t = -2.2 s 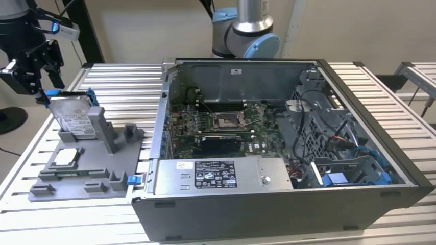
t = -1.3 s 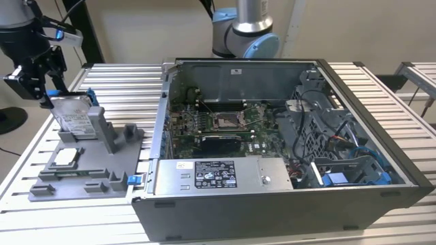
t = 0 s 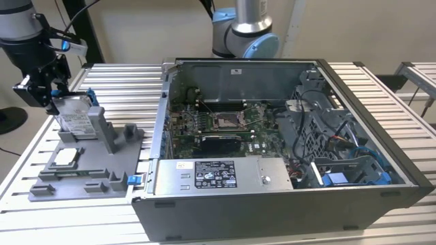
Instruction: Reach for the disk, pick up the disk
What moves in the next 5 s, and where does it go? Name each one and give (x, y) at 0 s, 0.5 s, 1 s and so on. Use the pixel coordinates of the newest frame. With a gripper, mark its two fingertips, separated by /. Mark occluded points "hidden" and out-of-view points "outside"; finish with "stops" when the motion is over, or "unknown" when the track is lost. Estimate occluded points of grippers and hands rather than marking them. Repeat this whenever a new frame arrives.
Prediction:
black two-finger gripper: (56, 115)/(69, 99) (57, 116)/(70, 101) (59, 118)/(72, 102) (60, 119)/(73, 104) (60, 119)/(73, 104) (60, 120)/(73, 105) (61, 119)/(72, 106) (62, 118)/(70, 108) (63, 117)/(68, 110) stops

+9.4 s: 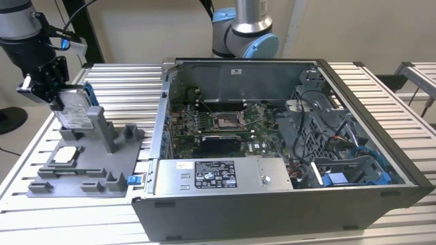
hard disk in blue caddy: (74, 108) (74, 107) (73, 106) (72, 104) (72, 103) (71, 101) (70, 100) (70, 98) (69, 97) stops
black two-finger gripper: (59, 110)/(62, 105) (58, 109)/(61, 104) (56, 107)/(60, 103) (55, 106)/(59, 101) (54, 104)/(58, 99) (53, 103)/(57, 98) (53, 101)/(56, 96) (52, 100)/(55, 95) (51, 98)/(54, 93) stops

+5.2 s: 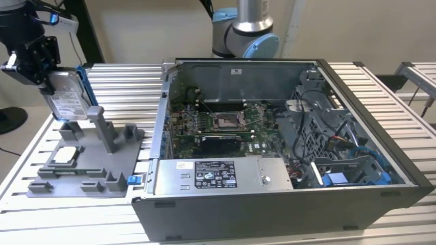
hard disk in blue caddy: (68, 94) (68, 93) (67, 91) (67, 90) (66, 88) (66, 86) (65, 85) (64, 83) (64, 82) stops
black two-finger gripper: (49, 95)/(52, 90) (48, 93)/(51, 89) (47, 92)/(50, 87) (46, 91)/(49, 86) (45, 89)/(49, 84) (44, 87)/(47, 82) (43, 85)/(46, 80) (42, 83)/(45, 78) (41, 82)/(44, 77) stops

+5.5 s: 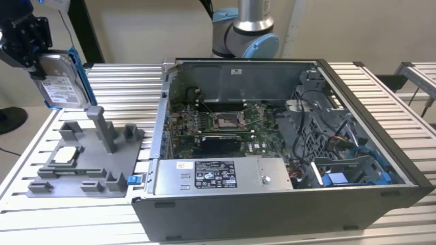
hard disk in blue caddy: (63, 79) (62, 78) (61, 76) (60, 73) (58, 68) (55, 63) (52, 57) (50, 53) (48, 49) (46, 45) (44, 42)
black two-finger gripper: (40, 80)/(43, 75) (39, 79)/(42, 74) (38, 77)/(41, 72) (35, 73)/(39, 68) (32, 67)/(36, 63) (29, 62)/(33, 57) (25, 56)/(29, 52) (22, 52)/(27, 48) (20, 48)/(24, 44) (17, 44)/(22, 40) (15, 40)/(19, 36)

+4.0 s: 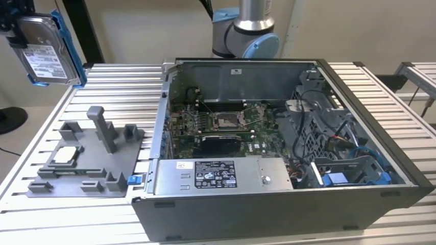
hard disk in blue caddy: (48, 49) (46, 45) (44, 42) (42, 38) (40, 35) (39, 32) (37, 30) (36, 27) stops
black two-finger gripper: (20, 48)/(24, 44) (17, 44)/(22, 40) (15, 40)/(19, 36) (13, 36)/(17, 32) (10, 33)/(14, 29) (9, 30)/(13, 26) (7, 27)/(11, 23) (5, 24)/(9, 20) stops

